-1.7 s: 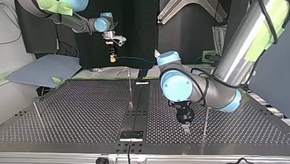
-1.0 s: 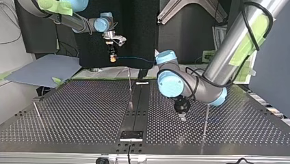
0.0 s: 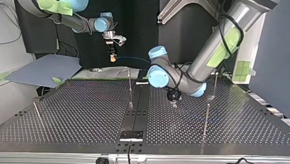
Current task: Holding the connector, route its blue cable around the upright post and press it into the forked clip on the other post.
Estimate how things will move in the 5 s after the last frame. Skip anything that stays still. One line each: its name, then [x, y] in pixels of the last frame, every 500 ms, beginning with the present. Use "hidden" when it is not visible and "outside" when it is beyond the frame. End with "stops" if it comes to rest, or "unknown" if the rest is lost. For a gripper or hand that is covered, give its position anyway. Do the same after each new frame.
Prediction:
robot's left gripper: [177, 103] [173, 94] [172, 86] [171, 81] [169, 74] [167, 67] [162, 68] [157, 68] [152, 68] [145, 63] [139, 63]

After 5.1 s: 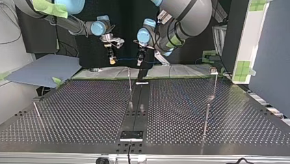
blue cable with connector: [170, 77] [170, 77] [170, 77] [170, 77] [169, 77] [170, 77] [170, 77] [172, 77] [170, 75] [167, 72] [165, 72]
robot's left gripper: [139, 63] [140, 64] [142, 64] [140, 63] [141, 66] [144, 67] [142, 67] [143, 68] [141, 65] [139, 66] [137, 68]
robot's right gripper: [114, 61] [113, 62] [112, 61] [112, 62] [112, 62] [113, 61] [113, 61] [113, 61] [110, 62] [107, 64] [105, 67]

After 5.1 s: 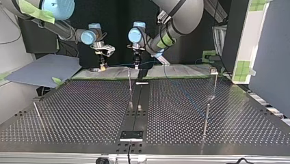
blue cable with connector: [164, 72] [164, 72] [163, 74] [162, 75] [161, 77] [161, 79] [160, 80] [161, 81] [161, 81] [161, 80] [161, 78]
robot's left gripper: [137, 69] [136, 71] [136, 71] [137, 75] [139, 77] [139, 80] [140, 81] [140, 82] [139, 82] [142, 79] [138, 76]
robot's right gripper: [105, 68] [104, 69] [104, 70] [103, 70] [103, 72] [103, 75] stops

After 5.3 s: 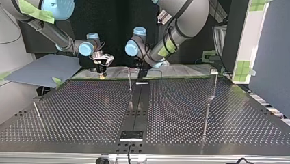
blue cable with connector: [161, 76] [161, 76] [161, 76] [161, 76] [162, 76] [162, 75] [164, 75] [165, 74] [167, 73] stops
robot's left gripper: [138, 70] [136, 66] [132, 64] [132, 64] [134, 64] [137, 62] [139, 60] [140, 57] stops
robot's right gripper: [103, 76] [103, 76] [103, 76] [103, 76] [104, 75] [106, 71] [106, 70] [105, 70] [106, 64] [103, 66] [104, 64]

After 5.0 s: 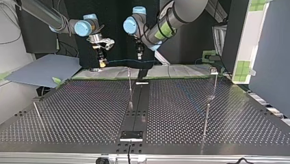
robot's left gripper: [140, 57] [138, 59] [135, 67] [139, 64] [136, 66] [141, 70] [143, 64] [144, 61] [142, 58] [143, 58] [143, 61]

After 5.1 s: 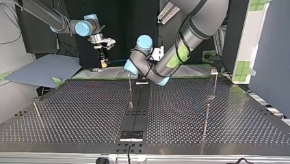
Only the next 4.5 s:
robot's left gripper: [142, 62] [144, 63] [145, 63] [148, 65] [151, 66] [152, 62] [149, 63] [148, 66] [150, 67] [151, 70]

